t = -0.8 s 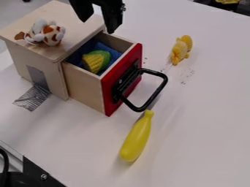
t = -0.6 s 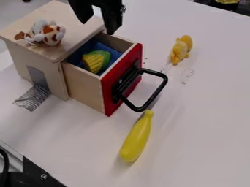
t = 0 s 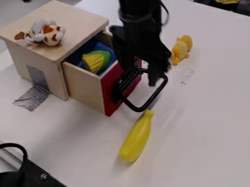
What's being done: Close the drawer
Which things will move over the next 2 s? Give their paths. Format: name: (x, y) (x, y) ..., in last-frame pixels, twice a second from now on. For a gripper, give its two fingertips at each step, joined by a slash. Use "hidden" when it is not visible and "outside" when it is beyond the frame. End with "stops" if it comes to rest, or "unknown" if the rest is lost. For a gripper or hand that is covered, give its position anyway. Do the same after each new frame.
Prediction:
red-fronted wooden drawer: (104, 73) (104, 73) (98, 71) (82, 63) (73, 59)
black robot gripper: (128, 72)/(152, 86) (133, 97)/(159, 113) (138, 97)/(152, 106) (123, 87)/(130, 91) (109, 82)/(123, 88)

